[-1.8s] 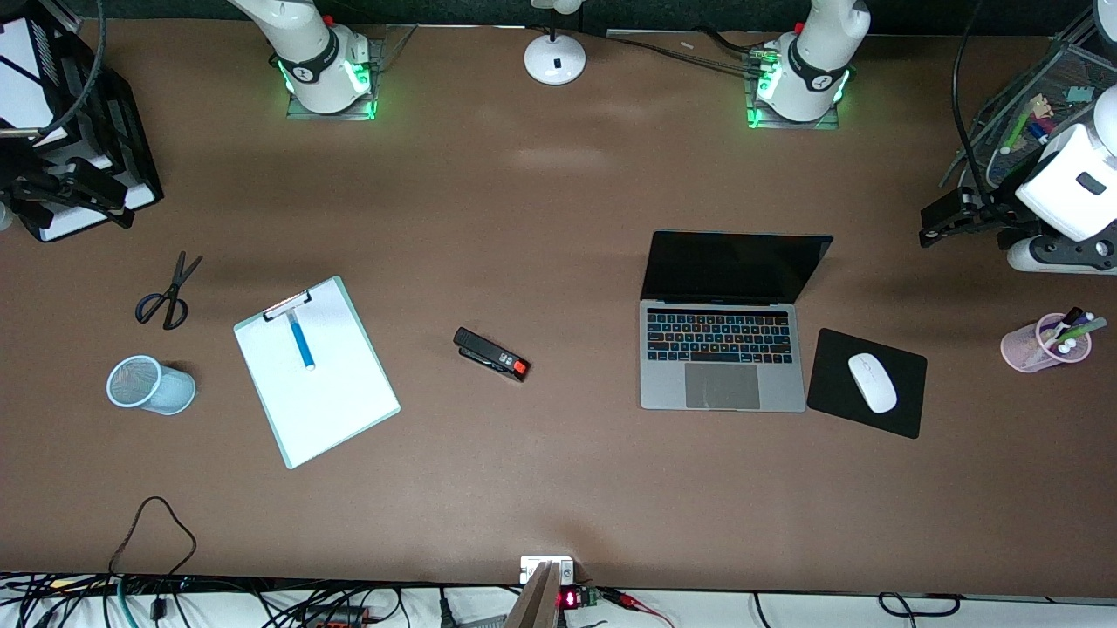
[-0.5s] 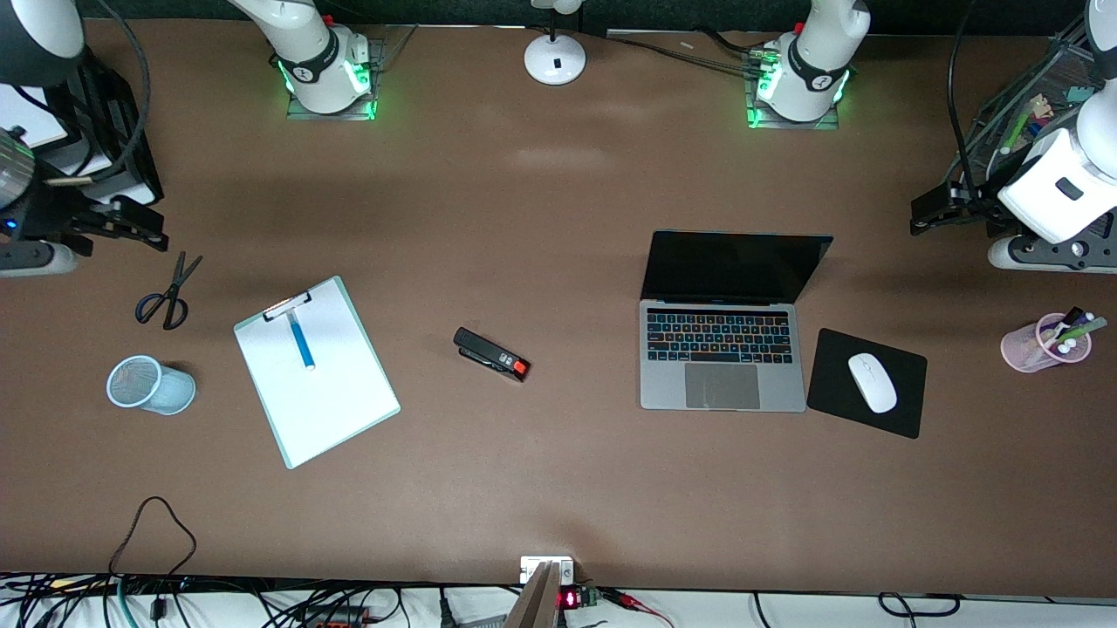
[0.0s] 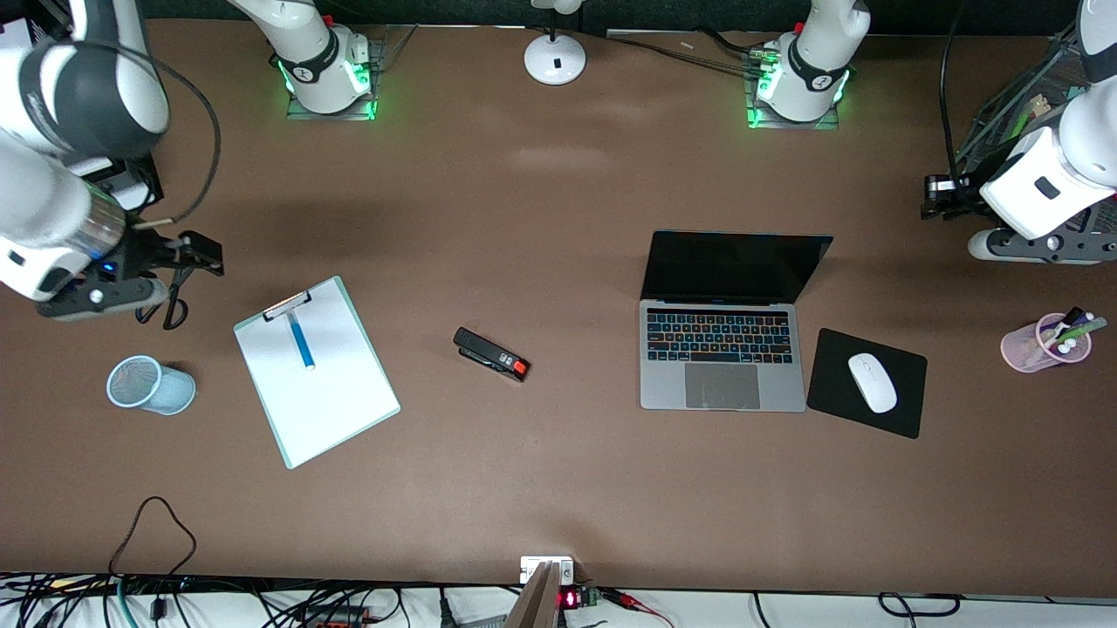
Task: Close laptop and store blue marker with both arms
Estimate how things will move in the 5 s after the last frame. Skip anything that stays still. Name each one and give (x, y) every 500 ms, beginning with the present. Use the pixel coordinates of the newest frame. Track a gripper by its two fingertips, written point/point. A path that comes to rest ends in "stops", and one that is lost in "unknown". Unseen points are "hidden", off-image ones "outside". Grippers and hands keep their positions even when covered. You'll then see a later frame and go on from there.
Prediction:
blue marker: (300, 338) (300, 338) (300, 338) (300, 338) (300, 338) (300, 338) (300, 338) (300, 338) (296, 341) (270, 354) (216, 362)
silver laptop: (726, 319) (726, 319) (726, 319) (726, 319) (726, 321) (726, 325) (723, 339) (721, 353) stops
robot's left gripper: (921, 213)/(944, 214) (881, 205)/(882, 205) (841, 187)/(842, 188) (768, 196)/(769, 197) (743, 209)/(743, 209) (732, 239)/(733, 239) (760, 270)/(760, 270) (752, 297)/(753, 297) (751, 325)/(751, 325) (748, 353)/(748, 353) (740, 378)/(741, 378)
robot's right gripper: (154, 281)/(215, 270) (192, 317)/(244, 296) (226, 344)/(269, 320) (262, 360)/(298, 339) (280, 366)/(312, 347) (288, 369)/(314, 353) (291, 368)/(313, 355) (297, 368)/(314, 357) (300, 368)/(308, 364) (275, 378)/(283, 372) (226, 379)/(233, 373)

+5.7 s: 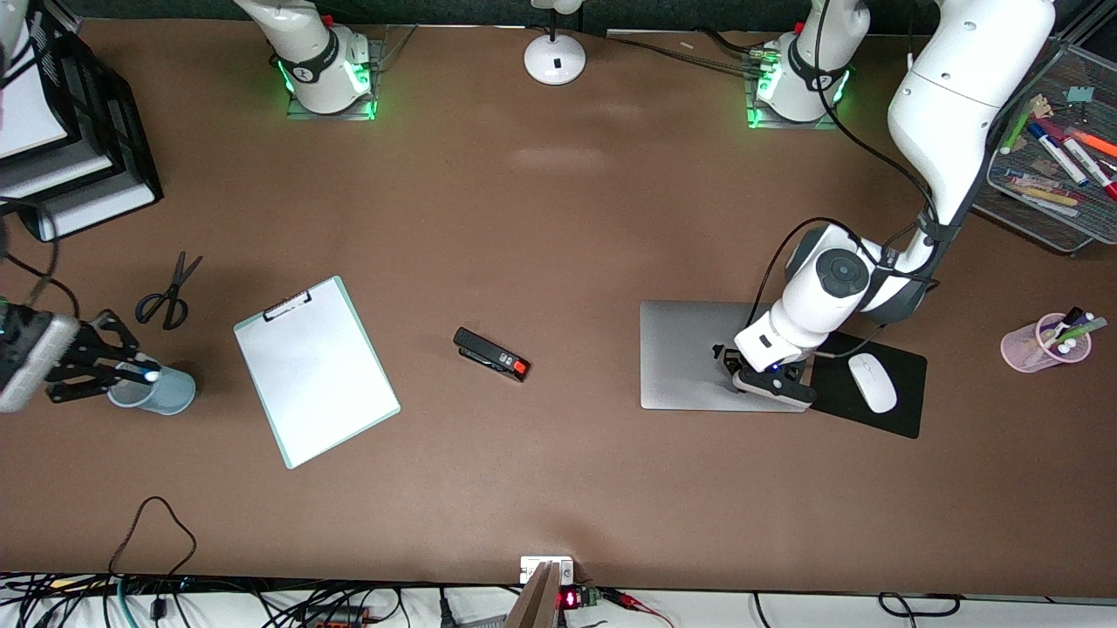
blue marker: (140, 373) (111, 381) (95, 383) (111, 384) (124, 381) (141, 387) stops
robot's left gripper: (739, 388)/(740, 388) (743, 391)/(744, 392) (757, 383)/(758, 384) (774, 333)/(798, 338) (782, 283)/(843, 296) (837, 248)/(908, 262) (904, 248)/(978, 259) (913, 238)/(986, 247) (913, 229)/(985, 241) stops
robot's right gripper: (151, 379)/(158, 370) (123, 386)/(129, 376) (102, 392)/(108, 381) (130, 396)/(135, 386) (126, 388)/(132, 379) (119, 391)/(136, 358) (106, 391)/(128, 340) (90, 382)/(115, 329) (104, 368)/(140, 320) (138, 358)/(186, 317) (155, 345)/(209, 311)

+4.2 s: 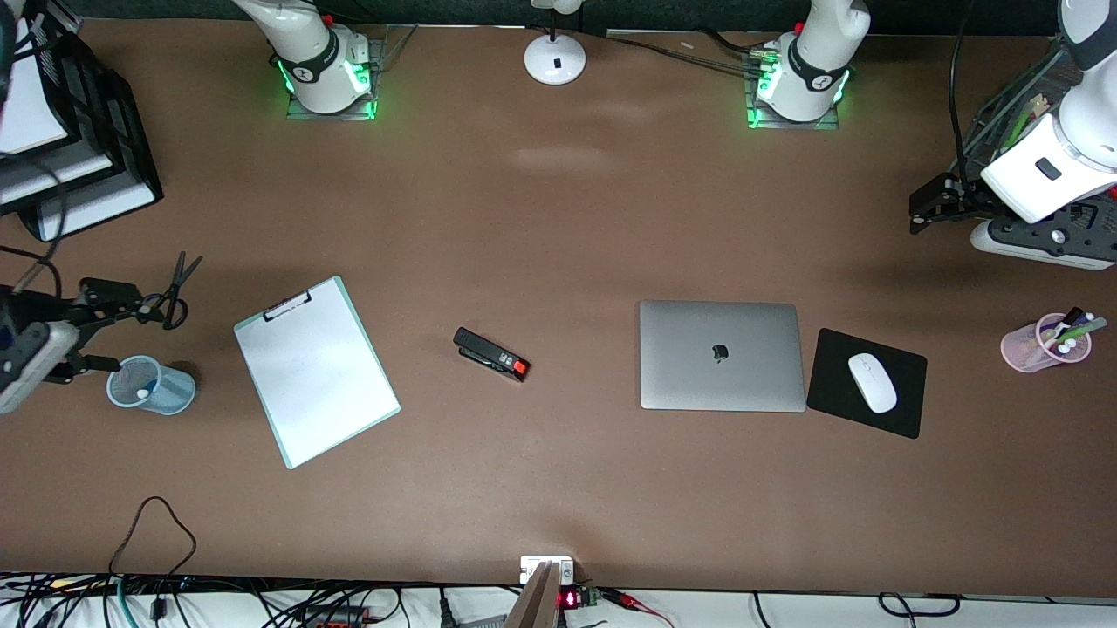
robot's right gripper: (118, 364)/(159, 319) (151, 354)/(201, 316) (152, 337)/(209, 306) (141, 306)/(205, 286) (127, 259)/(194, 246) (112, 241)/(181, 241) (113, 242)/(181, 242) (111, 222)/(179, 222) (101, 218)/(171, 218) stops

